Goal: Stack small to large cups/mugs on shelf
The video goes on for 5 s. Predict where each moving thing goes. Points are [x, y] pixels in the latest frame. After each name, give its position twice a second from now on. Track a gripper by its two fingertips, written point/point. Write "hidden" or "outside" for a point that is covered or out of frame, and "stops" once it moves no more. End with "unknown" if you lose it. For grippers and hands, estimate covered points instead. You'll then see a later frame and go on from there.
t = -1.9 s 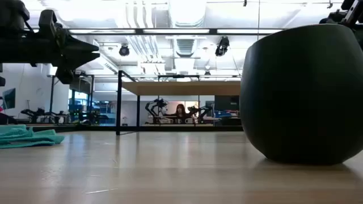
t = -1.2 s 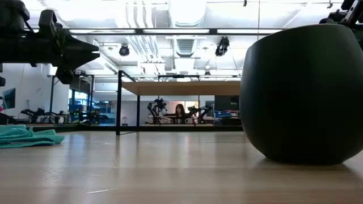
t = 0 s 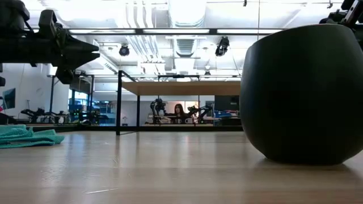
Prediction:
robot's left gripper: [99, 60]/[98, 55] [99, 60]/[98, 55] [99, 60]/[98, 55] [100, 57]/[99, 52] [90, 13]/[87, 7] outside outside [16, 20]/[10, 11] [43, 12]/[36, 2] [8, 5]/outside outside
robot's right gripper: [283, 50]/[281, 56] [283, 50]/[281, 55] [283, 50]/[281, 56] [281, 50]/[280, 55] [276, 58]/[277, 62] [276, 58]/[277, 63] [276, 58]/[276, 63] [274, 67]/[274, 72] [272, 75]/[273, 80] stops

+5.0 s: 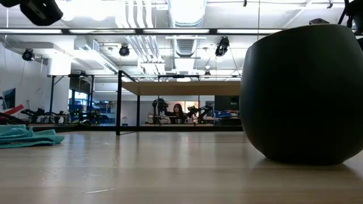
brown paper cup: hidden hidden hidden hidden hidden hidden [1, 59] [59, 49] [127, 40] [135, 45] [143, 51]
robot's left gripper: outside outside outside outside outside outside outside [84, 40]/[84, 40] [136, 33]/[136, 33] [146, 38]/[146, 38] [139, 43]/[139, 43]

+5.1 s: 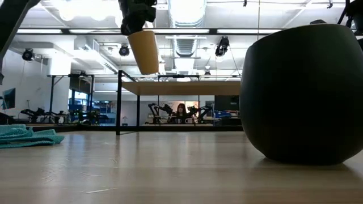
brown paper cup: [144, 52] [145, 53] [145, 55] [142, 59] [141, 60] [141, 61] stops
robot's left gripper: [140, 45]/[140, 45] [140, 47]/[140, 47] [140, 48]/[140, 48] [137, 53]/[137, 53] [137, 53]/[137, 53] [136, 54]/[137, 54] [138, 56]/[138, 55] [140, 54]/[141, 54] [146, 43]/[146, 42] [146, 26]/[146, 25] [139, 13]/[140, 12]
robot's right gripper: [272, 77]/[274, 81] [272, 77]/[274, 81] [272, 77]/[274, 81] [272, 77]/[274, 81] [272, 77]/[274, 81] [272, 77]/[274, 81] [272, 77]/[274, 81] [272, 74]/[273, 79] [274, 21]/[273, 26] outside outside

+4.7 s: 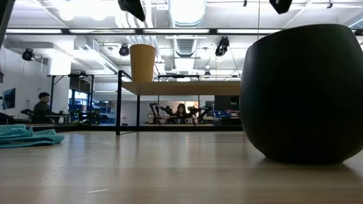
rounded black mug: [305, 95] [305, 95] [305, 95] [305, 95] [305, 95] [305, 95] [305, 95] [302, 90] [291, 77] [257, 49] [221, 34]
robot's left gripper: [143, 20]/[143, 18] [138, 12]/[139, 11] stops
robot's right gripper: outside outside [277, 16]/[279, 24] [267, 27]/[270, 35] [263, 41]/[267, 47] [268, 71]/[270, 74] [265, 73]/[268, 77] [272, 87]/[274, 90] [272, 88]/[272, 88] [241, 61]/[241, 61] [216, 33]/[216, 33]

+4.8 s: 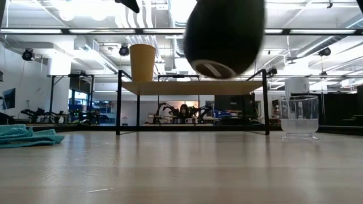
rounded black mug: [225, 32] [216, 36] [207, 40] [200, 44] [200, 46] [201, 48] [203, 50] [204, 53] [201, 58] stops
robot's left gripper: [138, 11]/[138, 10] [139, 14]/[139, 13] [149, 18]/[148, 16] [161, 28]/[161, 27] [171, 35]/[171, 33] [173, 37]/[173, 35] [160, 30]/[161, 29] [146, 7]/[147, 6] [145, 3]/[145, 1] [146, 1]/outside [147, 14]/[148, 12]
robot's right gripper: [225, 42]/[225, 42] [204, 33]/[204, 33] [206, 47]/[206, 47] [207, 47]/[208, 47] [207, 51]/[207, 51] [204, 51]/[205, 51] [211, 52]/[211, 52] [209, 55]/[209, 55] [206, 60]/[206, 60] [205, 63]/[205, 63] [205, 63]/[205, 63]

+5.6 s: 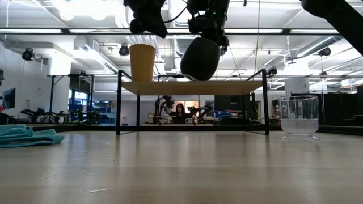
rounded black mug: [200, 60] [200, 60] [200, 60] [199, 59] [199, 58] [199, 57] [199, 57] [198, 56] [197, 54] [201, 54] [196, 39]
robot's left gripper: [163, 35]/[164, 32] [176, 39]/[177, 37] [179, 51]/[181, 48] [180, 50]/[181, 48] [180, 50]/[181, 47] [180, 50]/[181, 47] [180, 50]/[181, 48] [180, 48]/[182, 46] [176, 32]/[178, 29] [169, 18]/[170, 15] outside
robot's right gripper: [205, 63]/[205, 63] [205, 63]/[205, 63] [203, 62]/[203, 62] [202, 61]/[202, 61] [201, 58]/[202, 58] [201, 57]/[201, 57] [201, 57]/[201, 57] [201, 57]/[202, 57] [200, 57]/[200, 57] [202, 57]/[202, 57] [197, 45]/[197, 45]

